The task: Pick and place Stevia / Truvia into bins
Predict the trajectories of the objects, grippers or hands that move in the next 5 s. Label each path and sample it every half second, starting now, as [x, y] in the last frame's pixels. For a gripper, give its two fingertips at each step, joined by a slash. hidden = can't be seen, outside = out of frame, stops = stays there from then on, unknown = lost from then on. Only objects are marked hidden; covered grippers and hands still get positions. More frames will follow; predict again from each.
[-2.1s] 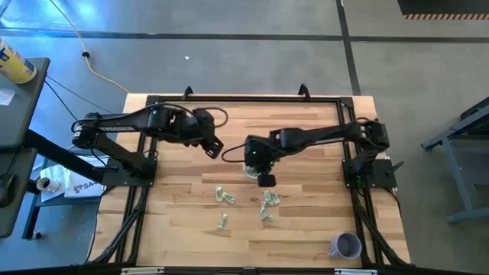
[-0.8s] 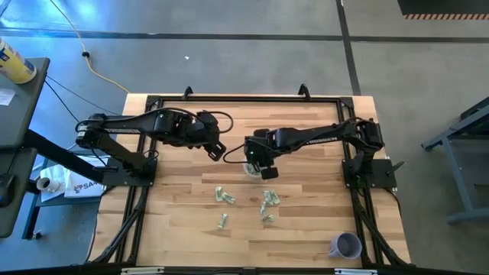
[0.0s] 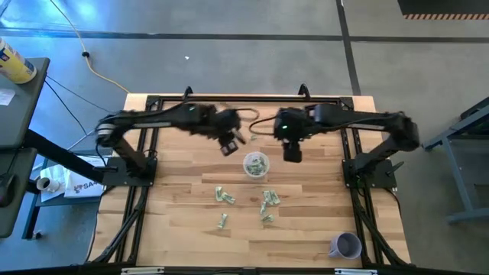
robot's left gripper: [226, 127]/[231, 134] [253, 131]/[254, 139] [249, 133]/[252, 139] [251, 135]/[253, 140] [255, 139]/[255, 139] [256, 135]/[256, 135] [254, 123]/[255, 128] [242, 126]/[247, 135] [243, 135]/[245, 142] [245, 140]/[245, 140] [258, 142]/[258, 143]
robot's right gripper: [282, 146]/[283, 136] [310, 134]/[316, 125] [312, 129]/[318, 121] [312, 127]/[319, 119] [312, 127]/[319, 118] [313, 126]/[320, 118] [315, 131]/[322, 123] [316, 128]/[323, 119] stops

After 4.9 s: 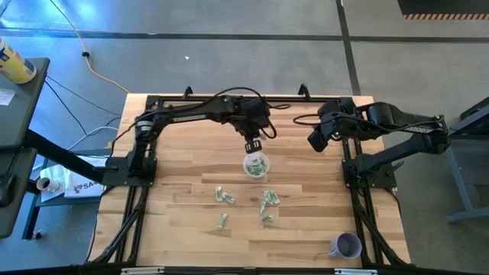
green sweetener packet: [262, 137] hidden hidden hidden hidden hidden hidden hidden [255, 165] stops
robot's left gripper: [258, 136]/[258, 137] [255, 157]/[255, 158] [257, 162]/[257, 163] [254, 163]/[254, 165] [258, 156]/[260, 161] [241, 162]/[241, 172] [237, 171]/[242, 179] [227, 178]/[235, 183] [215, 167]/[220, 174] [204, 180]/[210, 182] [214, 191]/[221, 192]
robot's right gripper: [313, 126]/[321, 118] [312, 130]/[319, 122] [312, 129]/[319, 121] [312, 129]/[319, 121] [312, 129]/[319, 120] [313, 129]/[318, 120] [313, 131]/[318, 121] [314, 131]/[318, 121] [318, 138]/[322, 128] [309, 139]/[315, 130] [301, 143]/[306, 133]

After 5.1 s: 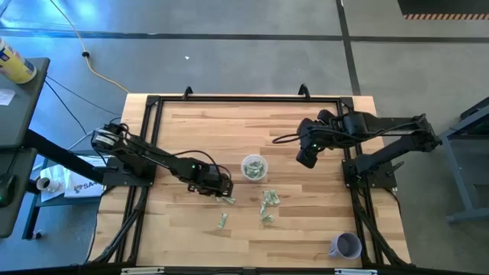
green sweetener packet: [219, 195] [226, 185] [231, 176] hidden hidden hidden hidden [258, 167] stops
robot's left gripper: [216, 192]/[223, 193] [214, 190]/[217, 190] [236, 165]/[236, 165] [252, 145]/[253, 145] [250, 167]/[251, 167] [258, 163]/[262, 168] [238, 164]/[241, 173] [227, 192]/[225, 200] [231, 193]/[229, 202] [221, 191]/[221, 191] [238, 156]/[238, 157]
robot's right gripper: [302, 143]/[307, 134] [303, 141]/[308, 131] [309, 139]/[314, 130] [312, 140]/[317, 132] stops

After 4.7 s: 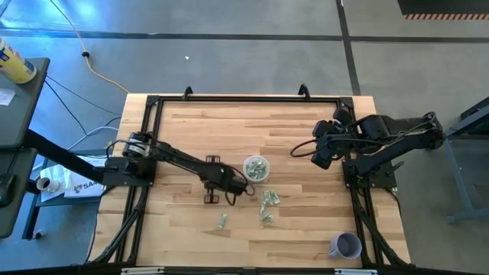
clear plastic cup: [256, 168] [256, 168] [256, 168] [255, 167] [255, 167] [255, 167] [255, 167] [255, 167] [255, 167] [267, 167] [275, 174]
green sweetener packet: [258, 167] [258, 167] hidden hidden hidden [258, 165] [258, 165] [258, 165] [258, 165] [271, 167] [301, 173]
green sweetener packet: hidden hidden hidden hidden hidden [254, 168] [254, 168] [254, 168] [254, 168] [269, 169] [310, 179]
robot's left gripper: [211, 178]/[211, 179] [254, 150]/[255, 151] [255, 165]/[256, 170] [249, 152]/[251, 163] [231, 175]/[233, 185] [218, 202]/[224, 209] [223, 210]/[231, 215] [220, 217]/[227, 221] [220, 190]/[221, 191] [256, 140]/[257, 140] [252, 144]/[253, 145]
robot's right gripper: [315, 139]/[319, 131] [316, 138]/[320, 131] [316, 138]/[320, 130] [316, 136]/[320, 128] [314, 133]/[318, 125] [309, 132]/[312, 124] [312, 124]/[315, 116] [314, 117]/[317, 109] [317, 108]/[320, 100] [325, 112]/[329, 105] [319, 170]/[322, 167]

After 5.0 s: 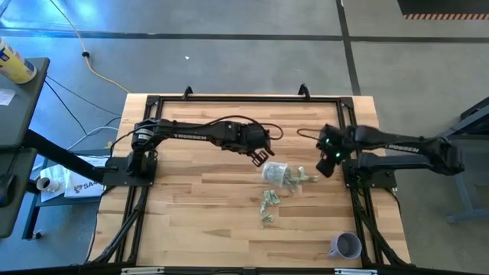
clear plastic cup: [275, 174] [274, 177] [262, 173] [270, 175] [274, 176] [270, 176] [254, 170] [241, 165] stops
robot's left gripper: [252, 144]/[253, 145] [251, 152]/[251, 153] [233, 153]/[234, 154] [197, 148]/[197, 148] [216, 151]/[217, 151] [223, 153]/[223, 153] [210, 154]/[210, 154] [237, 147]/[237, 147] [246, 160]/[247, 163] [213, 145]/[217, 153] [200, 139]/[206, 145]
robot's right gripper: [319, 170]/[322, 167] [291, 179]/[291, 178] [255, 164]/[256, 163] [256, 175]/[256, 174] [276, 172]/[277, 170] [291, 185]/[293, 178] [259, 174]/[260, 169] [279, 171]/[280, 164] [284, 165]/[287, 158] [268, 157]/[269, 146] [265, 155]/[266, 148]

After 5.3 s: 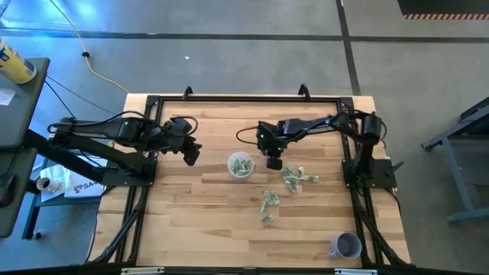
robot's left gripper: [196, 138]/[202, 145] [192, 129]/[194, 134] [179, 140]/[180, 141] [173, 134]/[175, 138] [183, 150]/[185, 155] [182, 162]/[183, 167] [186, 161]/[187, 165] [194, 145]/[193, 149] [194, 148]/[193, 153] [195, 161]/[193, 166] [195, 162]/[194, 166]
robot's right gripper: [267, 155]/[268, 155] [249, 158]/[249, 158] [241, 165]/[241, 165] [240, 162]/[240, 161] [241, 164]/[241, 160] [253, 156]/[254, 149] [256, 163]/[256, 156] [265, 170]/[265, 164] [279, 192]/[279, 185] [281, 199]/[286, 189] [288, 170]/[293, 160]

